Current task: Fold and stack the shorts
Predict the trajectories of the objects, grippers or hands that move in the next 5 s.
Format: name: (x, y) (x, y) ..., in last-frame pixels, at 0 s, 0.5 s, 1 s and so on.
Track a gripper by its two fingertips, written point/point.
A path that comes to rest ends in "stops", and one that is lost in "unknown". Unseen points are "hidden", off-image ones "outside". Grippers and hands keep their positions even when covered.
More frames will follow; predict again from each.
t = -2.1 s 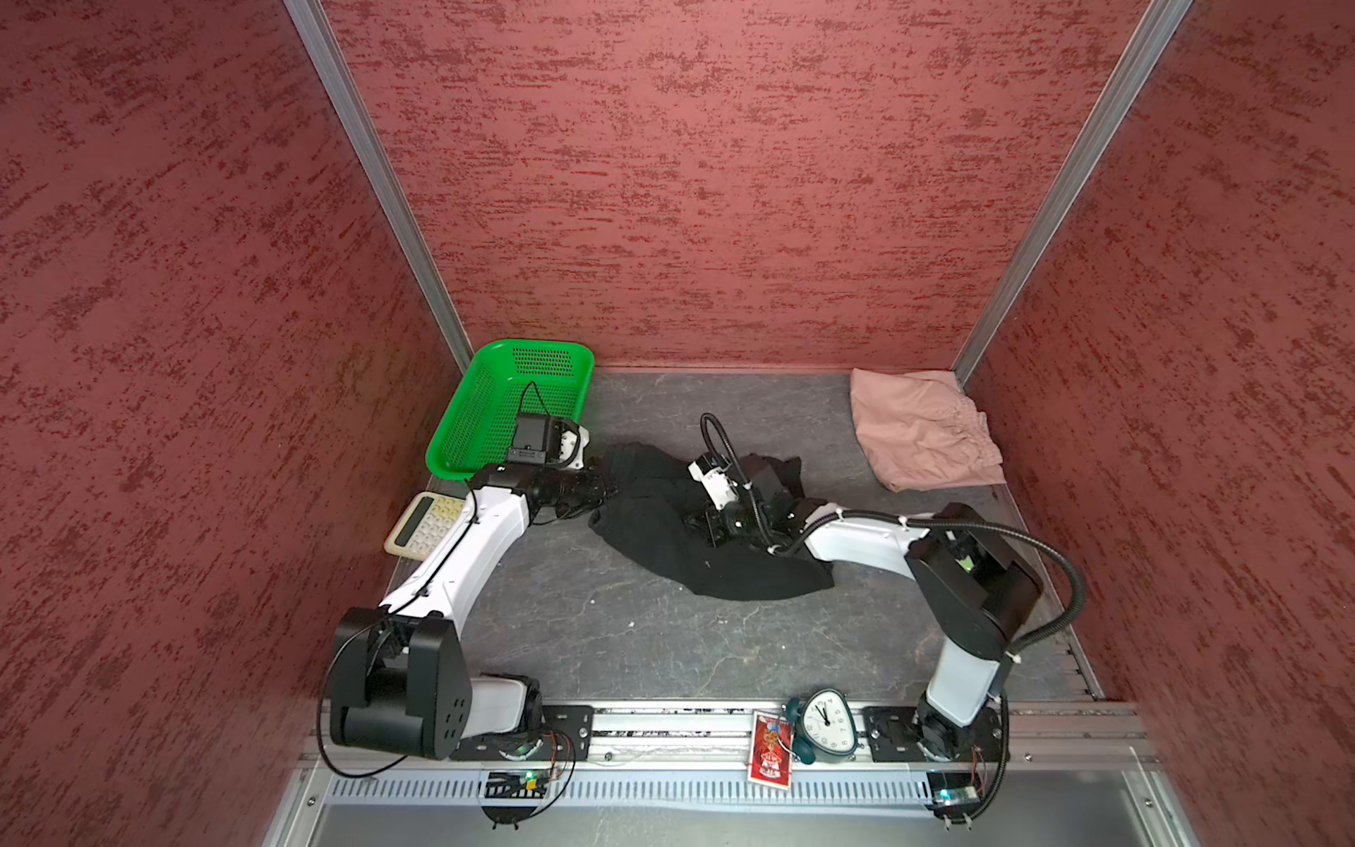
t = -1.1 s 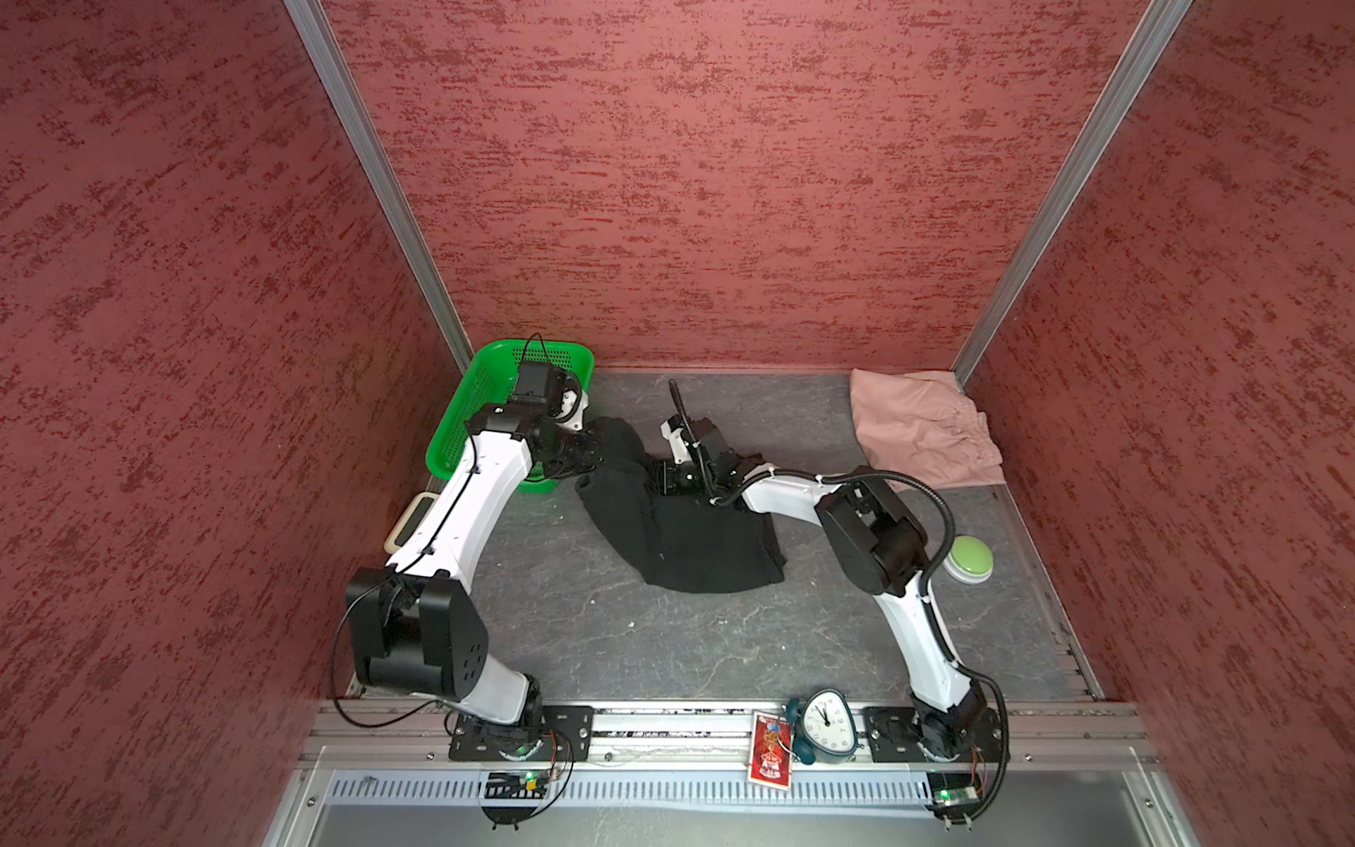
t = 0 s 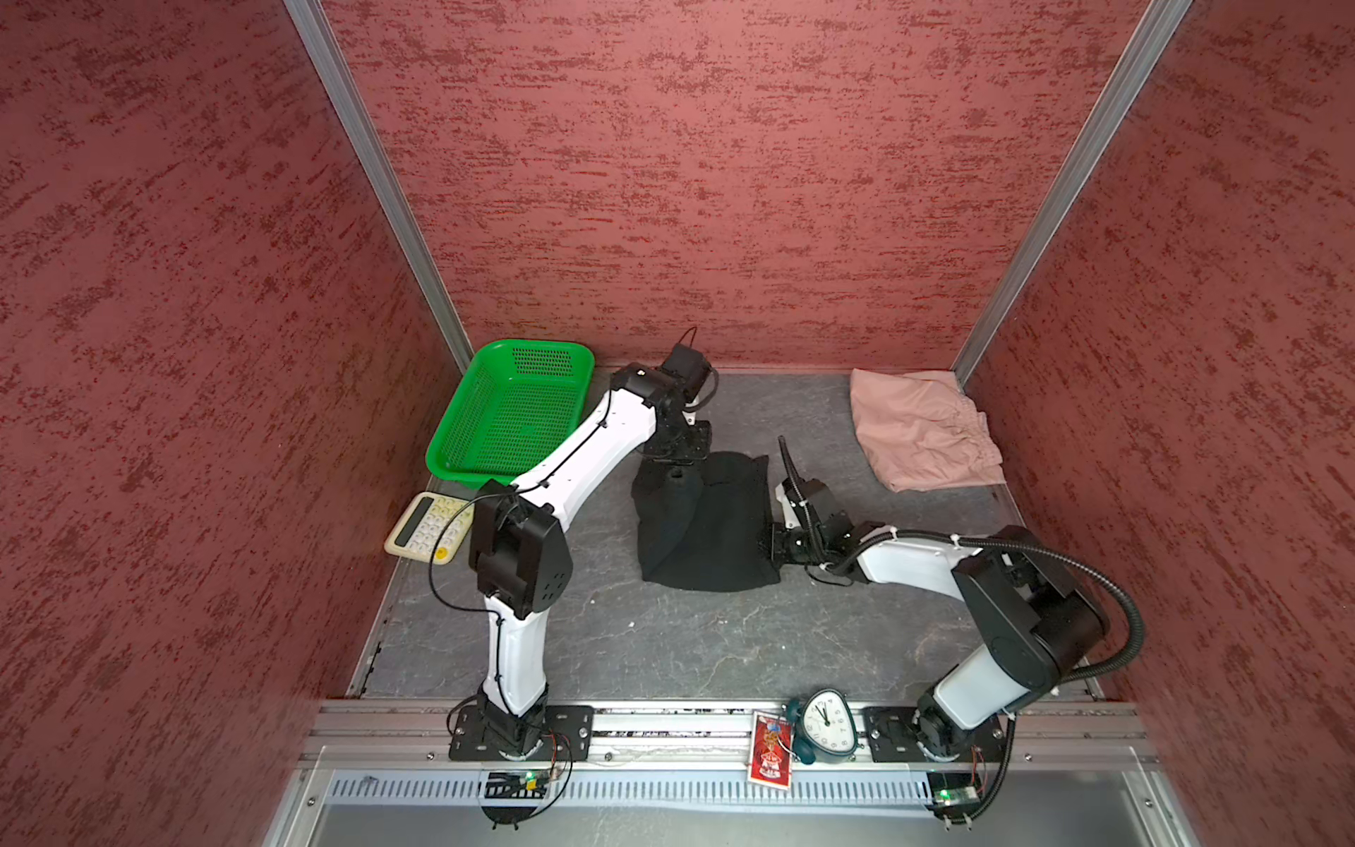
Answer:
black shorts: (705, 521) (709, 523) (711, 521) (711, 520) (710, 519) (711, 523) (725, 529) stops
robot's left gripper: (691, 463)/(694, 463) (725, 481)/(736, 481) (732, 443)/(784, 448) (591, 469)/(643, 457) (592, 512)/(640, 497) (601, 509)/(647, 493) (640, 521)/(685, 512) (650, 513)/(695, 506) (672, 541)/(716, 540) (668, 533)/(714, 535) (654, 509)/(699, 509)
robot's right gripper: (758, 542)/(770, 544) (752, 537)/(769, 540) (792, 519)/(812, 521) (734, 504)/(765, 502) (714, 523)/(740, 517) (723, 505)/(725, 505) (747, 553)/(768, 557) (753, 498)/(767, 499) (773, 530)/(781, 532) (771, 515)/(794, 522) (780, 537)/(815, 551)

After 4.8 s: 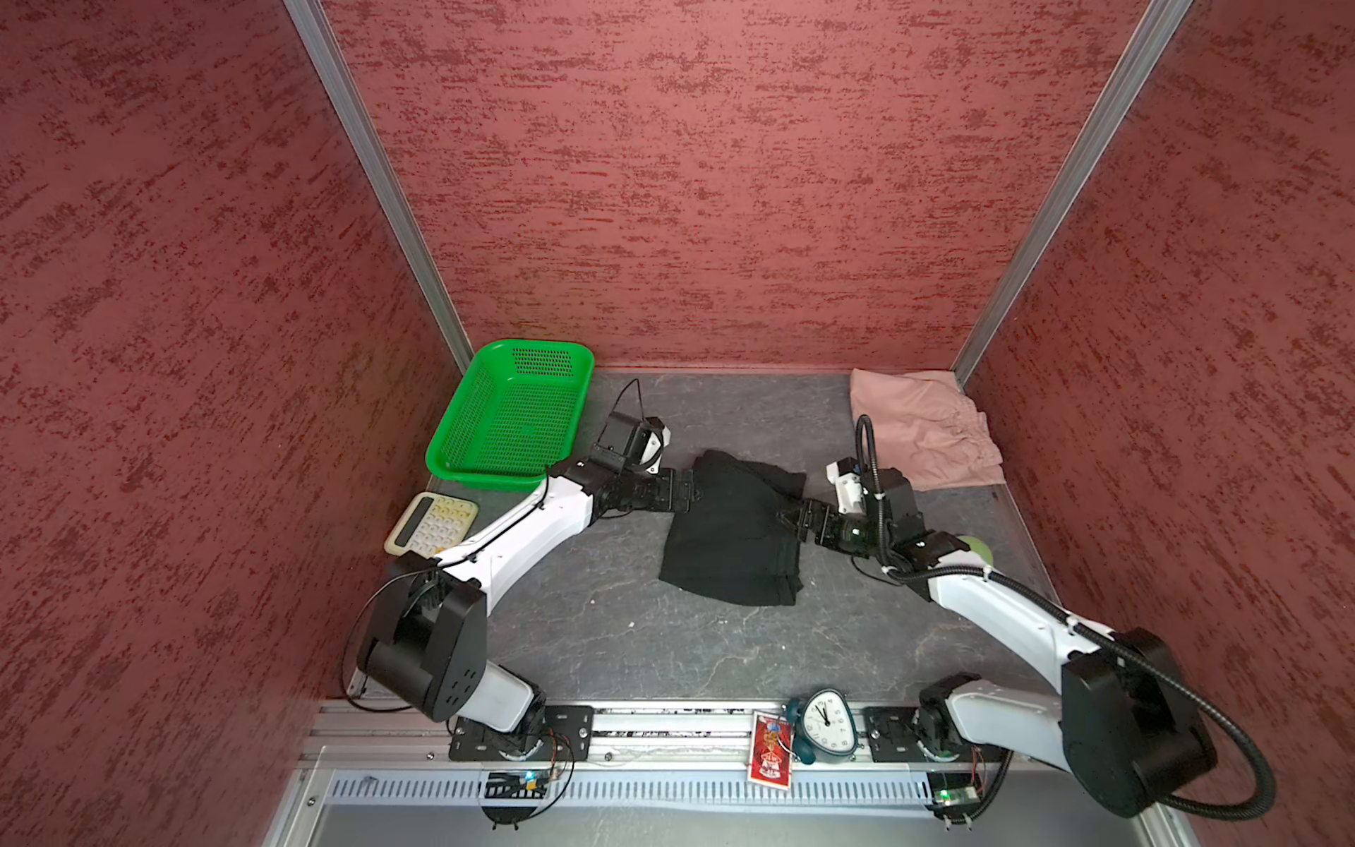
black shorts: (735, 527) (735, 527) (735, 525) (724, 519) (771, 464) (838, 404) (798, 451) (747, 498) (755, 506) stops
robot's left gripper: (656, 495)/(702, 495) (656, 524)/(699, 524) (661, 533)/(704, 534) (663, 534)/(707, 534) (632, 519)/(678, 515) (625, 521)/(671, 516) (617, 520)/(664, 515) (619, 502)/(664, 498) (687, 494)/(729, 500) (680, 497)/(721, 500) (675, 521)/(712, 520)
robot's right gripper: (778, 515)/(813, 526) (770, 538)/(802, 553) (760, 521)/(781, 532) (760, 510)/(762, 512) (794, 431)/(797, 433) (858, 362)/(861, 364) (801, 420)/(803, 423) (762, 467)/(764, 470) (793, 482)/(821, 495) (809, 545)/(841, 567) (793, 531)/(816, 551)

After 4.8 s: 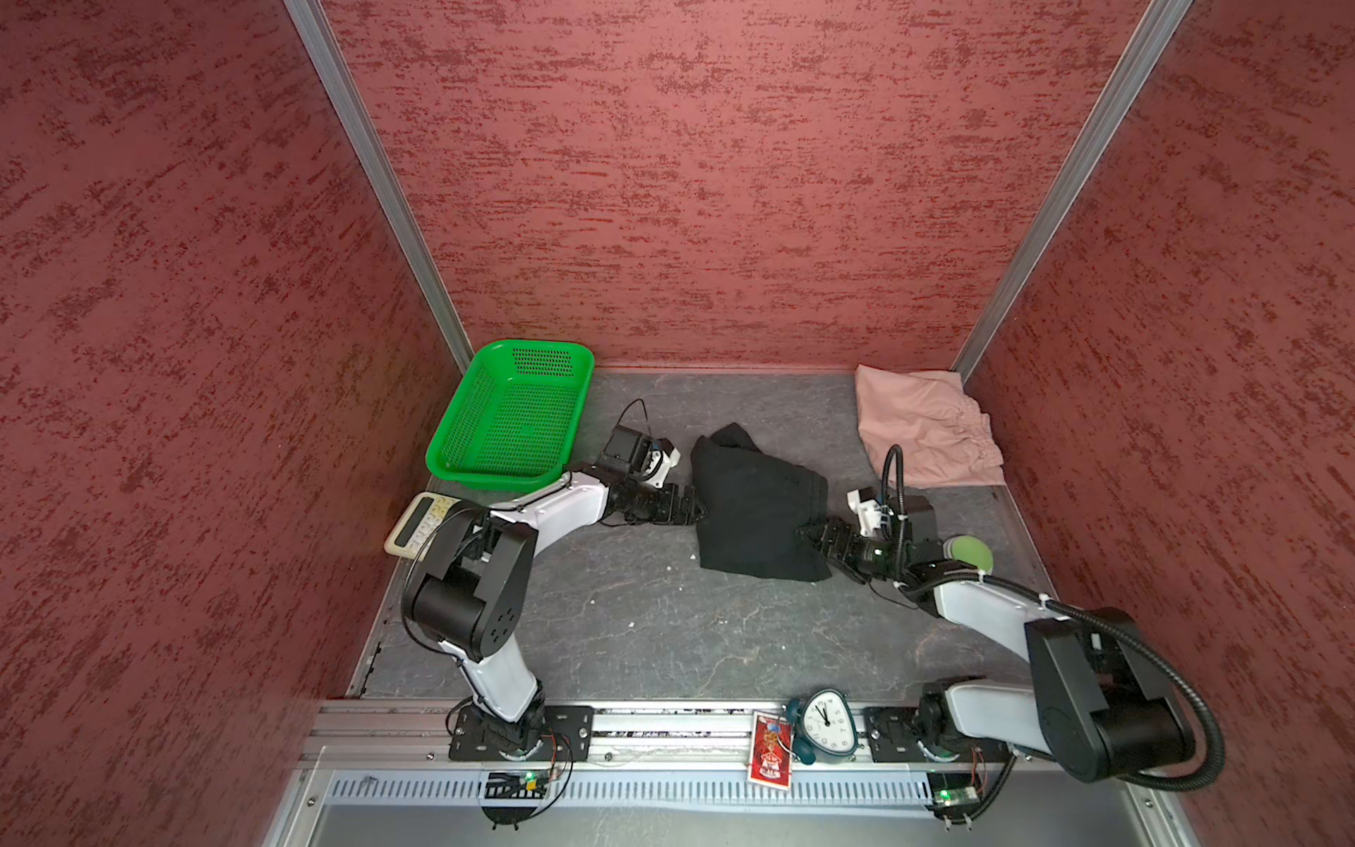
black shorts: (758, 508) (760, 508) (763, 518) (768, 529) (769, 531) (767, 530) (756, 528) (790, 482) (835, 426) (880, 369) (916, 388)
robot's left gripper: (667, 514)/(706, 514) (679, 528)/(714, 527) (692, 535)/(721, 530) (687, 533)/(721, 528) (712, 496)/(747, 502) (700, 519)/(736, 525) (705, 521)/(740, 527) (705, 522)/(741, 530) (637, 480)/(679, 480) (634, 499)/(677, 499) (630, 507)/(673, 507)
robot's right gripper: (796, 532)/(821, 552) (802, 543)/(804, 545) (806, 547)/(808, 557) (808, 529)/(838, 560) (811, 542)/(846, 567) (794, 530)/(822, 550) (772, 522)/(791, 536) (768, 532)/(771, 535) (789, 457)/(791, 460) (875, 353)/(878, 357) (934, 374)/(936, 378)

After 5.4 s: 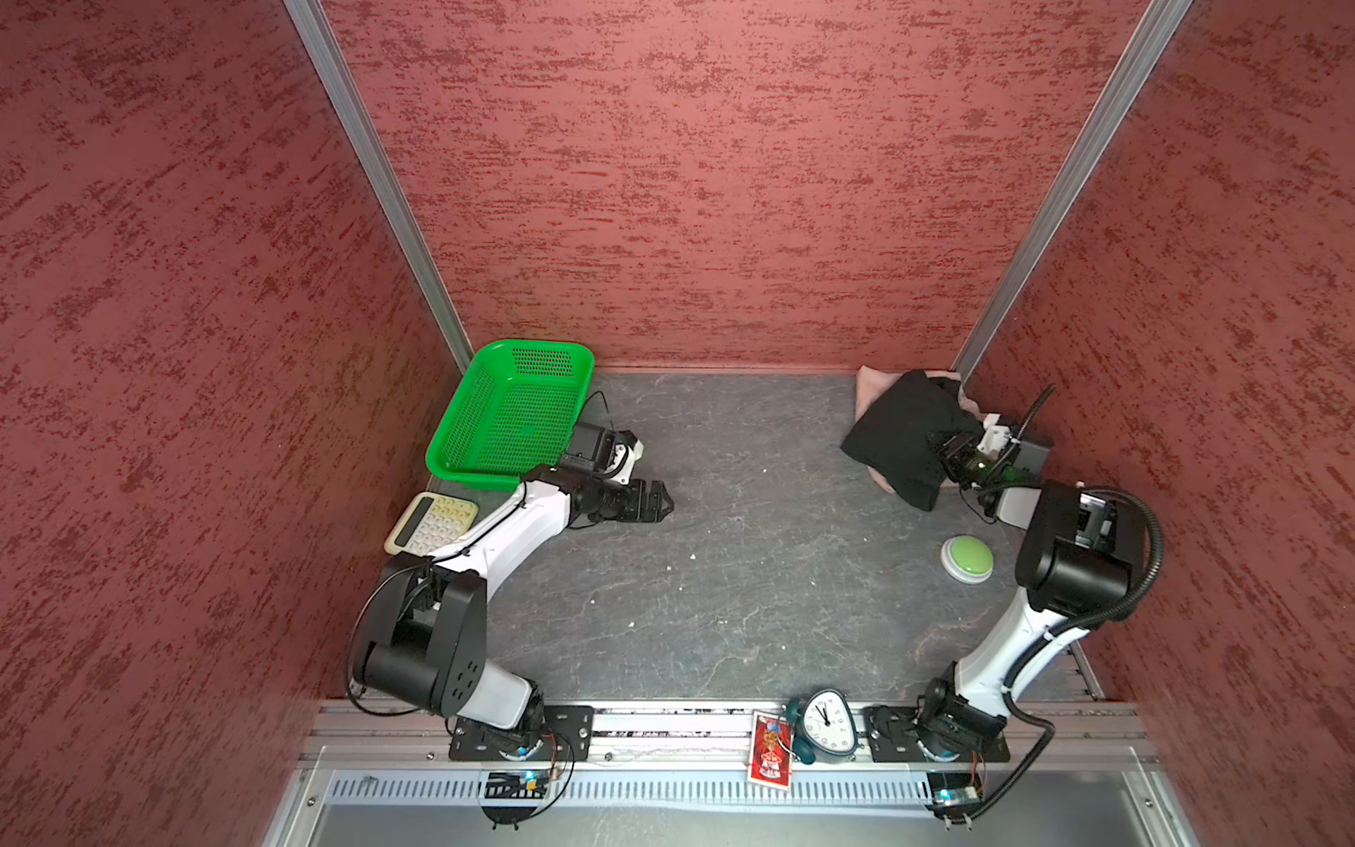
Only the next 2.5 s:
robot's left gripper: (629, 507)/(672, 507) (606, 477)/(652, 476) (542, 472)/(596, 464) (497, 504)/(548, 488) (530, 477)/(578, 473) (530, 477)/(579, 473)
robot's right gripper: (932, 432)/(938, 444) (972, 415)/(1005, 449) (978, 415)/(1021, 444) (912, 492)/(958, 511) (881, 480)/(928, 487) (876, 477)/(924, 480)

